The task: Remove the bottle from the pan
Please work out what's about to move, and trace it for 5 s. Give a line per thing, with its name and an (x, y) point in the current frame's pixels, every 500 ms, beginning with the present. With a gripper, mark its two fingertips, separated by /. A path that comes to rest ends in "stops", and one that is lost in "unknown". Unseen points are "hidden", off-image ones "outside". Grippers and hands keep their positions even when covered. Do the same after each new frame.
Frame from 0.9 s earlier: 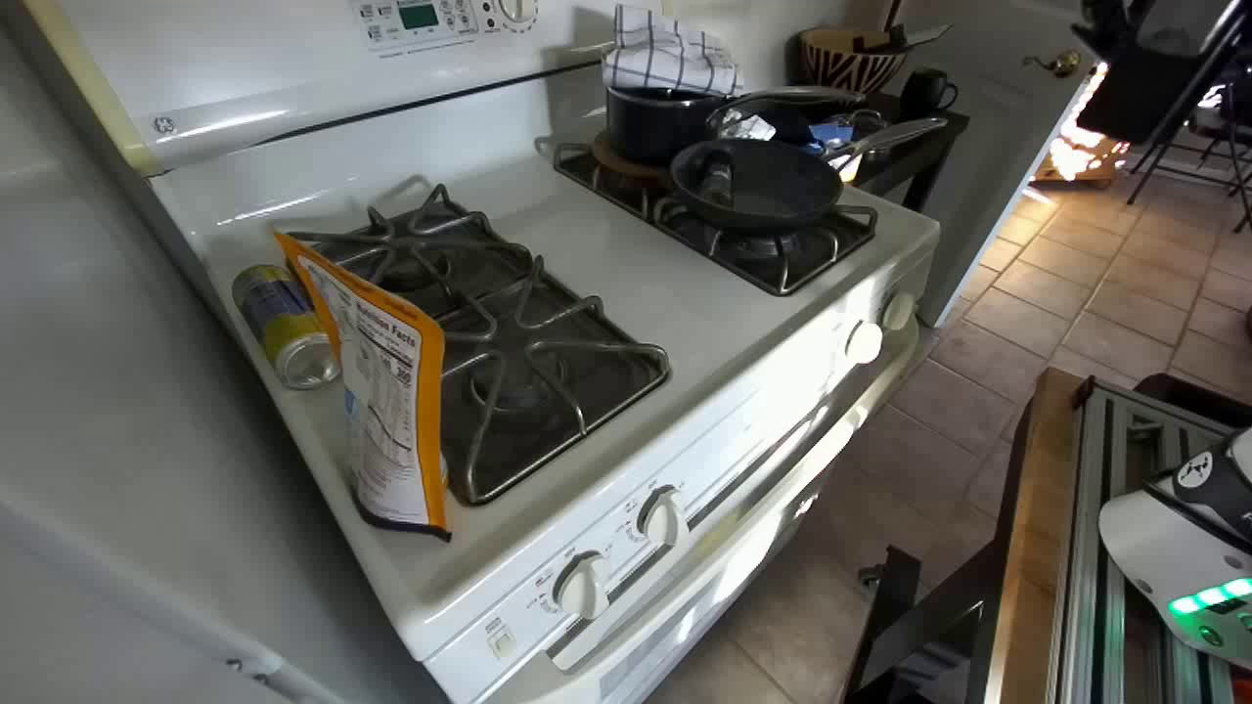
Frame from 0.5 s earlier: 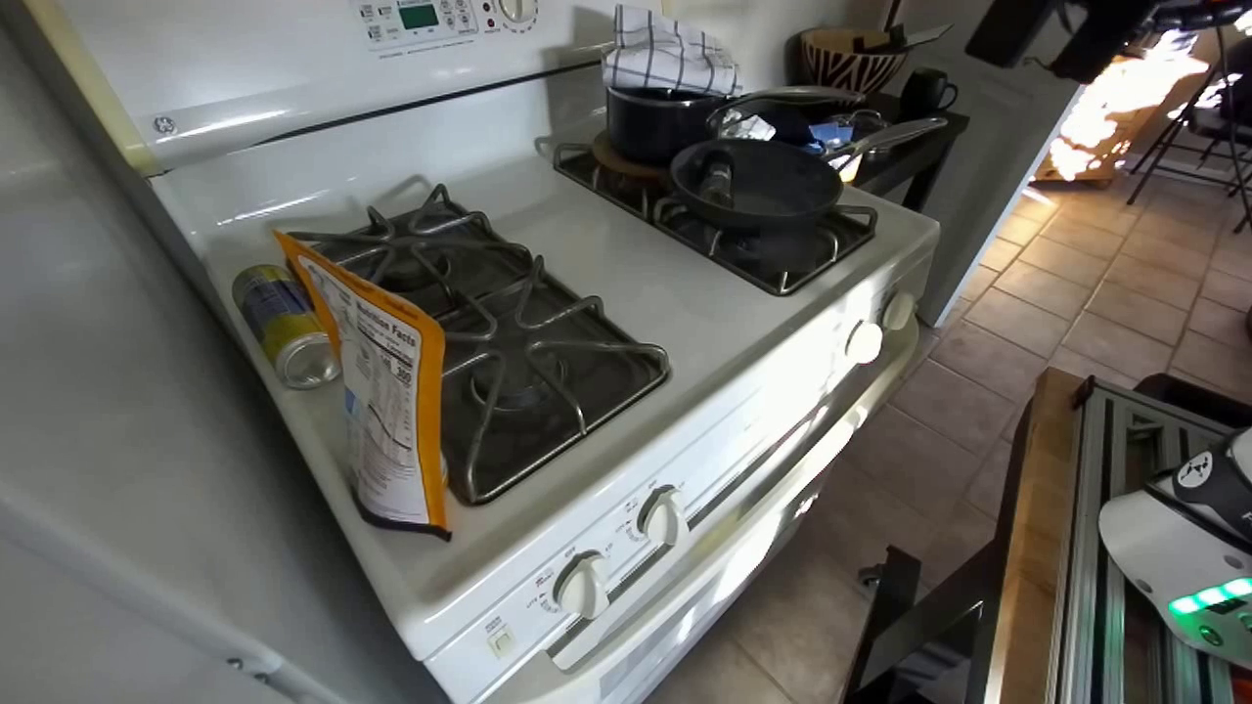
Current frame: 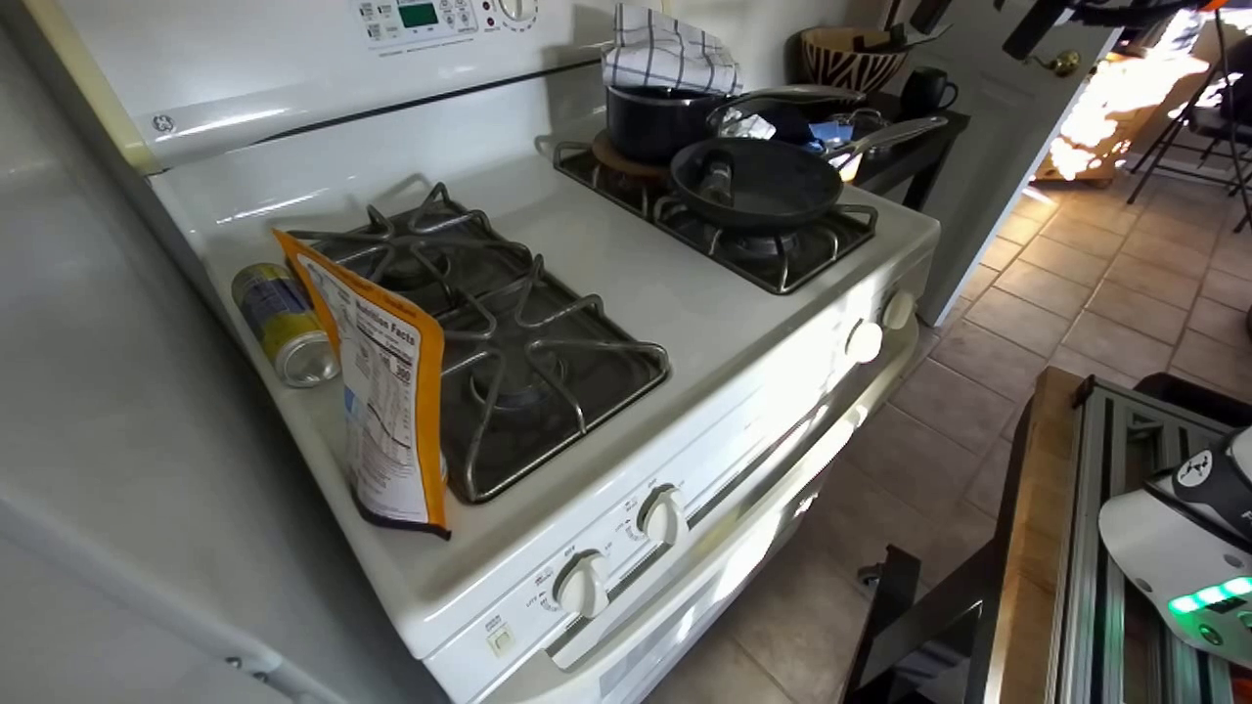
small clear glass bottle: (716, 180) (716, 180) (716, 180) (716, 180) (716, 180) (716, 180) (716, 180) (717, 180) (721, 172) (717, 150) (700, 136)
gripper: (1007, 55)/(921, 35) (969, 77)/(888, 51) (936, 80)/(856, 45) (845, 116)/(775, 79) (781, 149)/(714, 123) (761, 174)/(691, 159) (756, 195)/(687, 183) (746, 208)/(698, 199) (728, 203)/(703, 198) (728, 156)/(700, 150) (695, 133)/(663, 127)

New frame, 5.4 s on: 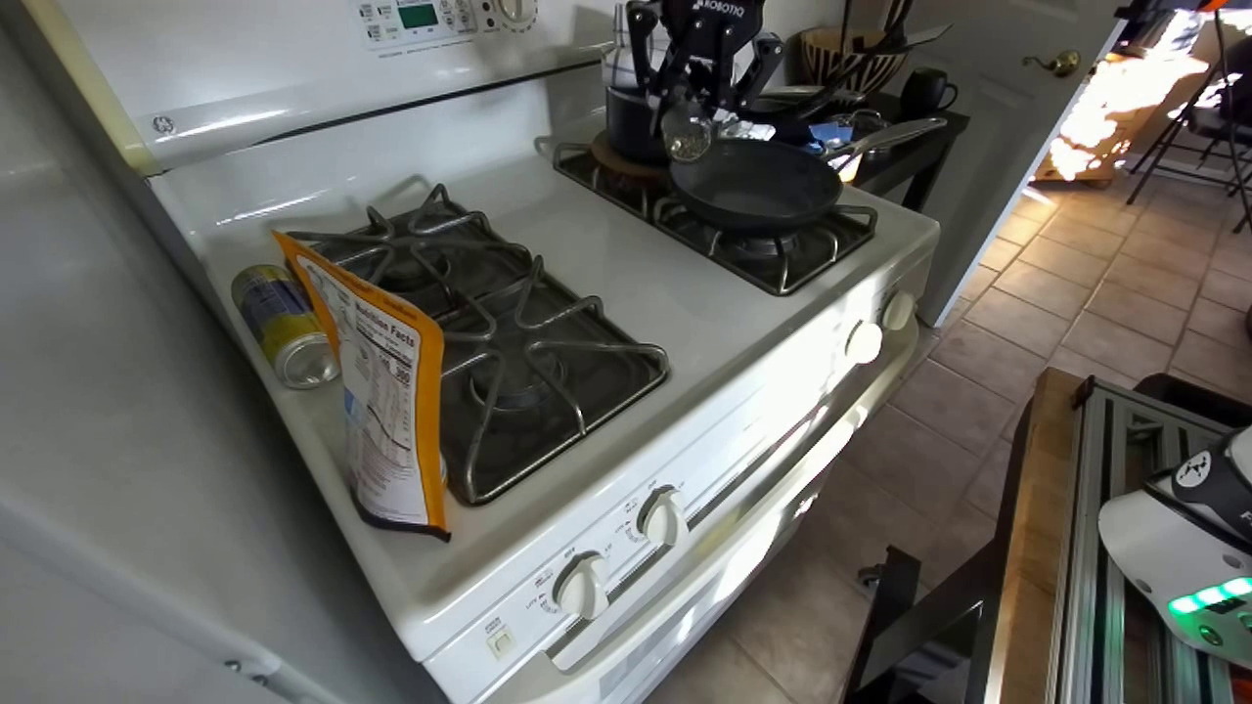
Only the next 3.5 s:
small clear glass bottle: (687, 125) (675, 225) (706, 254) (714, 270) (695, 287) (688, 306) (692, 323) (688, 329)
gripper: (691, 141)/(660, 136) (679, 240)/(648, 243) (705, 263)/(676, 270) (711, 271)/(686, 282) (677, 287)/(654, 301) (679, 304)/(658, 318) (683, 322)/(662, 336) (686, 321)/(655, 342)

